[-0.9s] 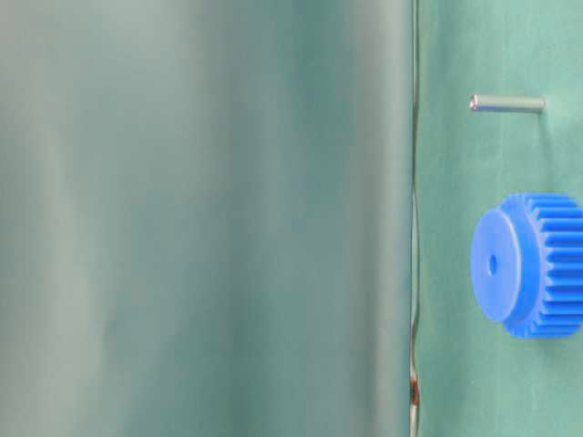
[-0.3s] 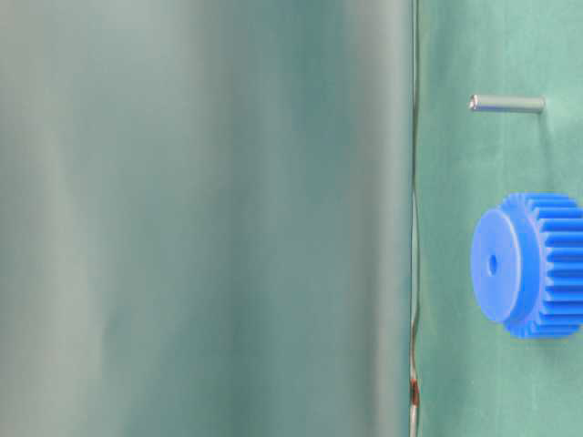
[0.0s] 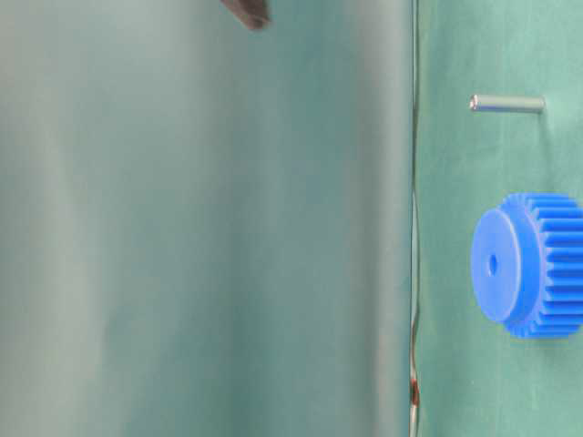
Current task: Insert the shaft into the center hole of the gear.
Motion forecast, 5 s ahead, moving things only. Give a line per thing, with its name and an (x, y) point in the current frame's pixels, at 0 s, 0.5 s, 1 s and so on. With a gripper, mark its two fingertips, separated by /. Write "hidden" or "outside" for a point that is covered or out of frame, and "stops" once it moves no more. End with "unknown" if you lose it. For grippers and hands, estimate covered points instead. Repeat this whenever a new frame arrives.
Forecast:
silver metal shaft: (507, 104) (507, 104) (507, 104) (507, 104) (501, 104) (461, 105) (419, 127) (413, 212) (429, 263) (457, 263) (452, 262)
black robot gripper: (264, 25)/(255, 27) (434, 97)/(407, 99) (460, 101)/(441, 102) (486, 105)/(474, 104) (489, 106)/(481, 104) (447, 105)/(440, 103) (406, 127)/(400, 125) (399, 212)/(393, 209) (416, 265)/(409, 262) (445, 267)/(437, 264) (440, 266)/(432, 263)

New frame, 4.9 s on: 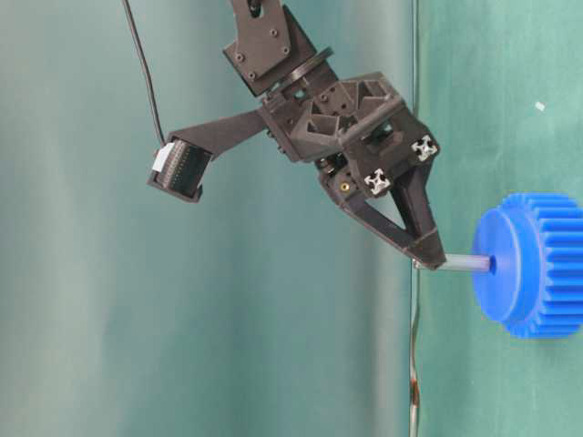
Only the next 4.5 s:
silver metal shaft: (452, 262) (456, 264) (457, 265) (469, 267) (489, 270) (504, 273) (514, 272) stops
black robot gripper: (439, 266)/(432, 263) (443, 267)/(436, 264) (445, 268)/(437, 265) (457, 270)/(450, 267) (477, 274)/(469, 271) (492, 278)/(485, 274) (495, 278)/(478, 271) (484, 280)/(456, 267) (373, 188)/(355, 183) (265, 97)/(256, 100)

